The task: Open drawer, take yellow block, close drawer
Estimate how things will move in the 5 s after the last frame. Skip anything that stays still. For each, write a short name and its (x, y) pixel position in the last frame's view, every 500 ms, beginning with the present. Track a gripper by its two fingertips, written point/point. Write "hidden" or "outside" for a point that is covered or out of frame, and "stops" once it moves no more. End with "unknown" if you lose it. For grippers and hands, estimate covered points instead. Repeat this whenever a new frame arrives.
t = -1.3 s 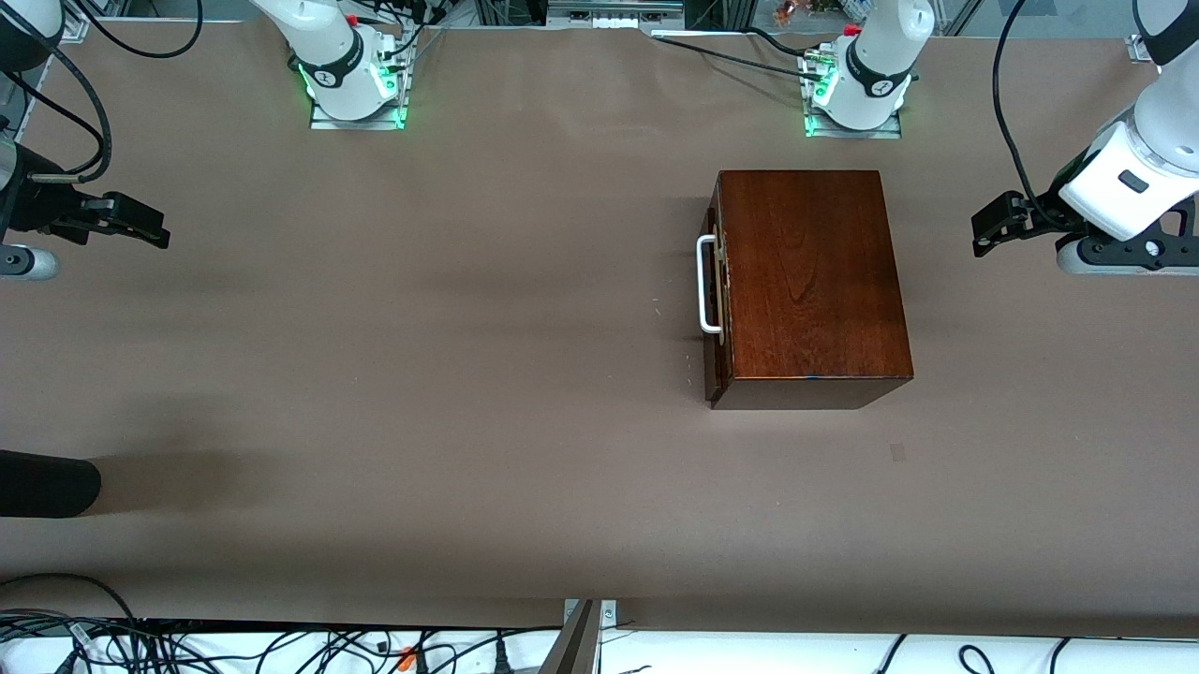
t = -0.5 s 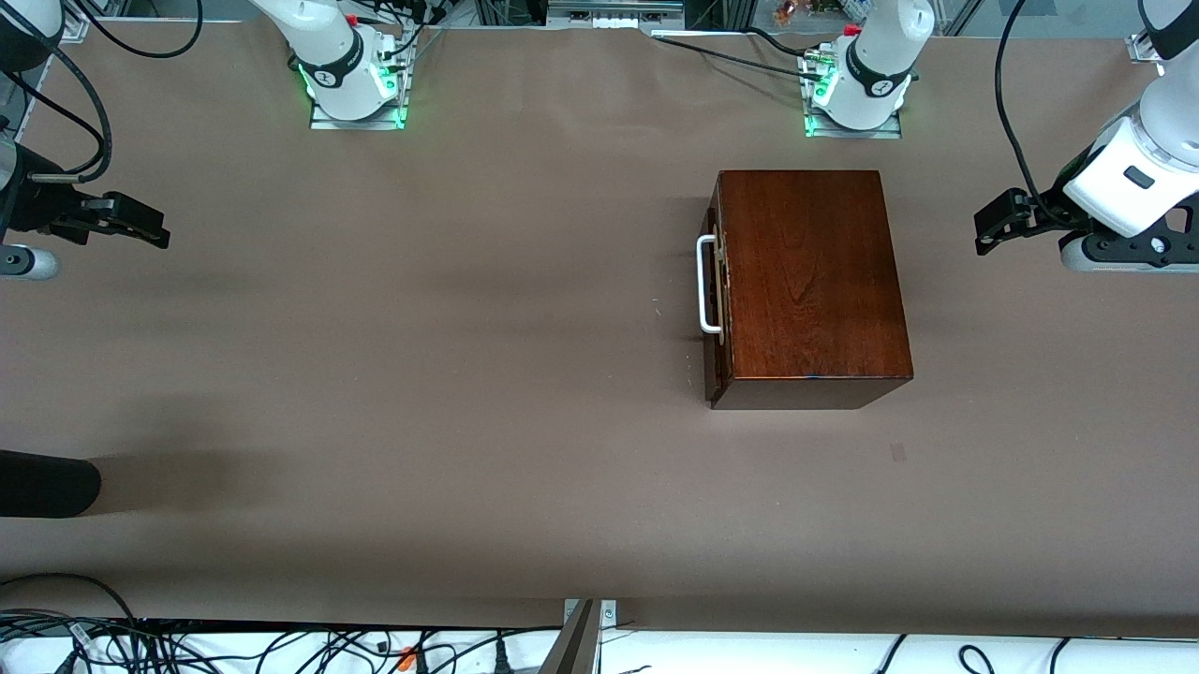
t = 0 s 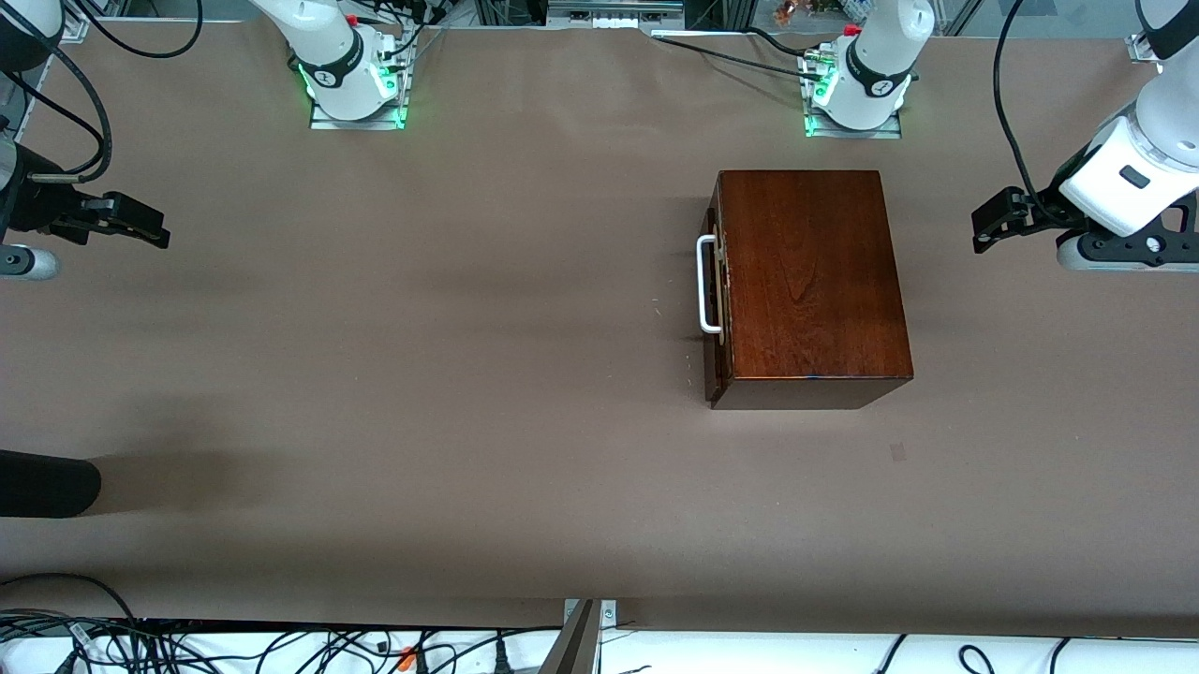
wooden drawer with white handle: (798, 286) (798, 286) (798, 286) (798, 286) (798, 286) (798, 286) (798, 286) (798, 286) (796, 286) (786, 286) (769, 286)
robot's left gripper: (978, 245)/(1056, 247) (928, 225)/(1005, 234) (795, 228)/(862, 245) (681, 242)/(743, 250) (650, 259)/(706, 264) (647, 266)/(700, 270) (652, 273)/(704, 276) (653, 279)/(705, 282) (651, 282)/(702, 284) (642, 284)/(692, 285) (622, 285)/(673, 285)

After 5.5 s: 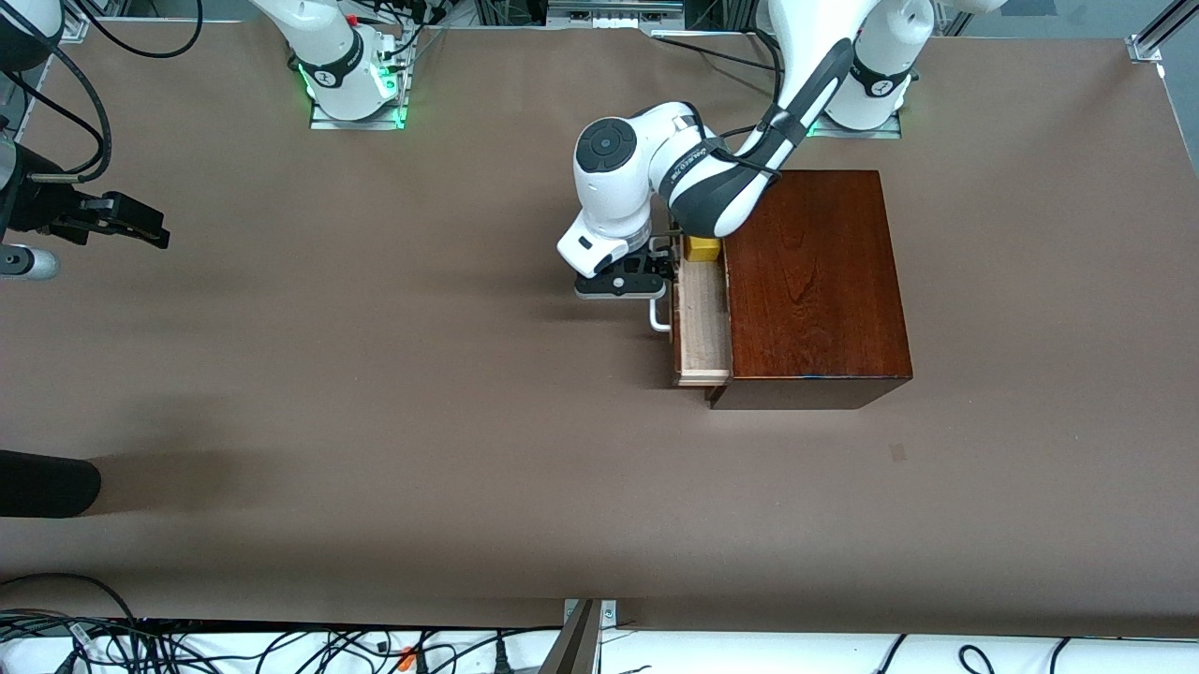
robot's left gripper: (601, 285)/(653, 284) (586, 284)/(637, 285) (586, 269)/(639, 269) (607, 252)/(666, 249) (728, 262)/(798, 263) (856, 272)/(932, 281) (968, 256)/(1047, 265) (989, 258)/(1068, 264) (1004, 254)/(1081, 257) (1003, 251)/(1080, 252) (988, 245)/(1064, 239)
robot's right gripper: (89, 238)/(164, 241) (89, 238)/(163, 241) (89, 238)/(163, 241) (91, 237)/(166, 241) (186, 215)/(256, 234) (348, 172)/(397, 215) (530, 156)/(548, 213) (642, 173)/(643, 228) (682, 208)/(680, 258) (682, 228)/(680, 277) (683, 227)/(682, 275)

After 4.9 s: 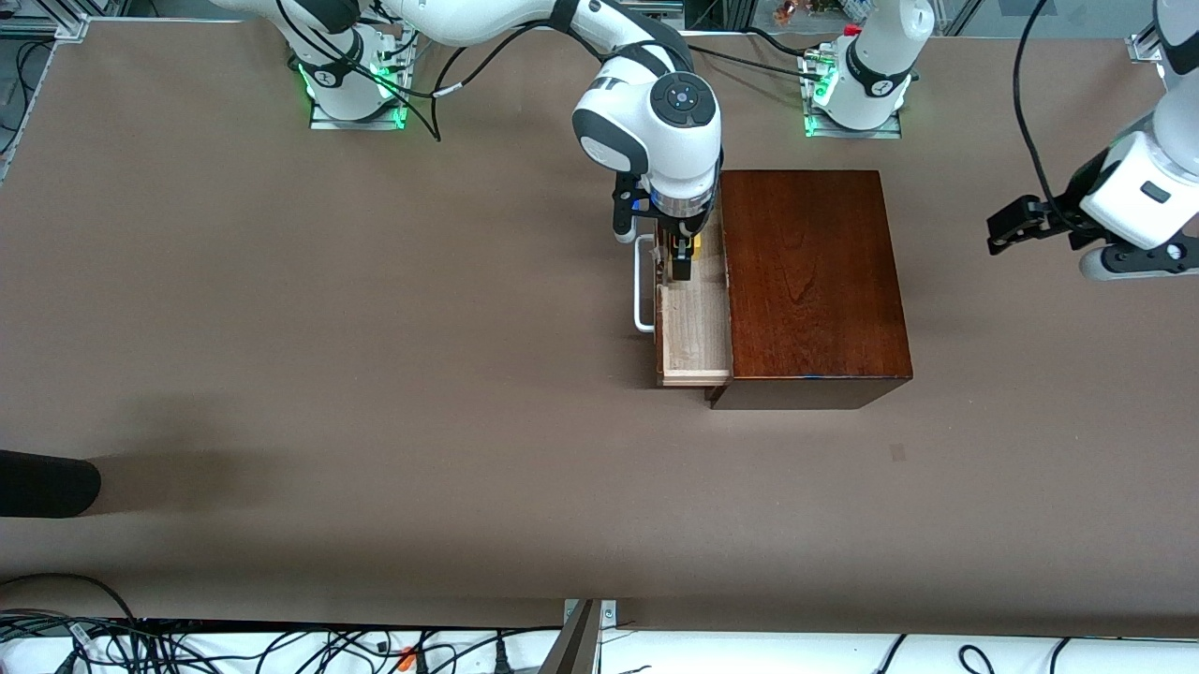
yellow block: (684, 240) (684, 240) (684, 240) (684, 240) (684, 240) (682, 238) (623, 236) (520, 242) (389, 261) (354, 274) (380, 288)
robot's left gripper: (993, 246)/(1069, 242) (992, 245)/(1067, 239) (992, 245)/(1067, 239) (991, 244)/(1067, 239) (998, 242)/(1074, 242) (1002, 244)/(1079, 246) (998, 243)/(1075, 246) (964, 233)/(1039, 245) (823, 217)/(883, 252) (694, 209)/(735, 258) (642, 228)/(652, 285)
robot's right gripper: (683, 227)/(682, 275) (683, 226)/(682, 273) (682, 220)/(681, 267) (683, 210)/(683, 258) (683, 212)/(683, 256) (681, 225)/(681, 253) (656, 218)/(654, 251) (500, 237)/(516, 271) (360, 258)/(390, 280) (339, 267)/(369, 276) (365, 289)/(392, 293)

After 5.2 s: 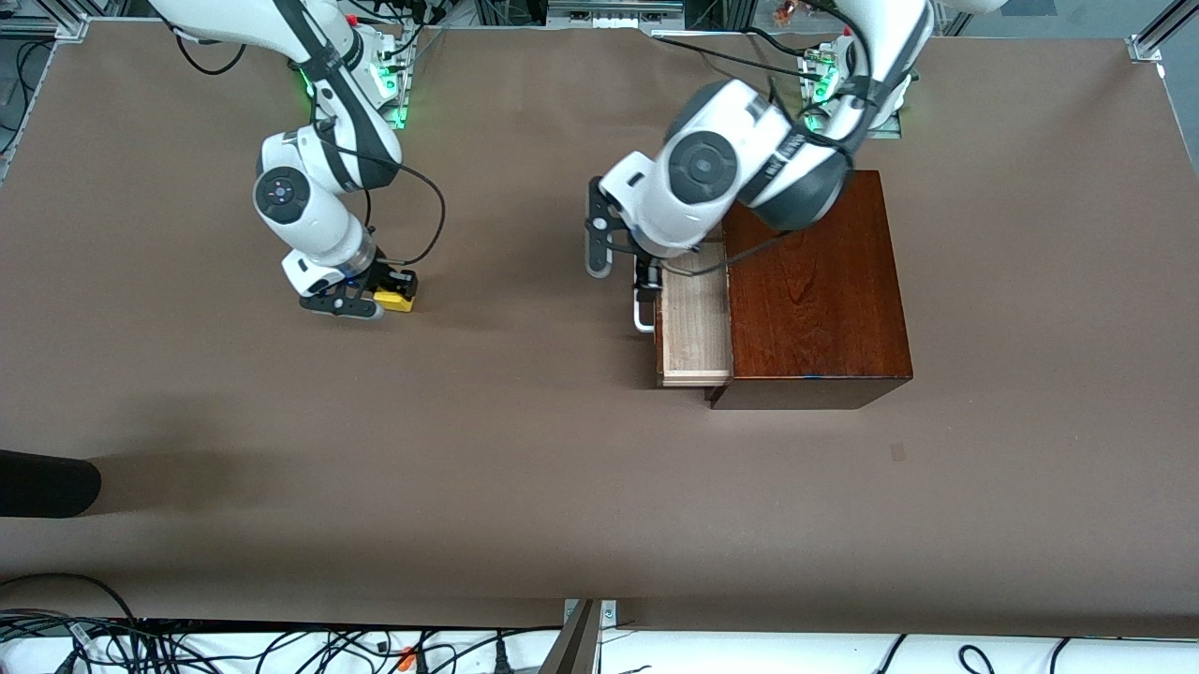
wooden drawer with white handle: (734, 286) (734, 286) (734, 286) (750, 286) (785, 286) (797, 286) stops
yellow block: (393, 294) (418, 290) stops
robot's left gripper: (639, 231)/(640, 287) (619, 233)/(610, 283) (630, 245)/(618, 292) (644, 246)/(634, 294) (677, 253)/(671, 303) (691, 263)/(686, 313) (654, 252)/(658, 305) (732, 255)/(765, 307) (852, 249)/(911, 292) (972, 268)/(1052, 284) (1005, 257)/(1083, 260)
robot's right gripper: (379, 293)/(406, 297) (404, 291)/(430, 293) (395, 294)/(437, 297) (333, 258)/(387, 265) (237, 240)/(296, 247) (151, 196)/(219, 206) (92, 216)/(165, 226) (87, 219)/(161, 229) stops

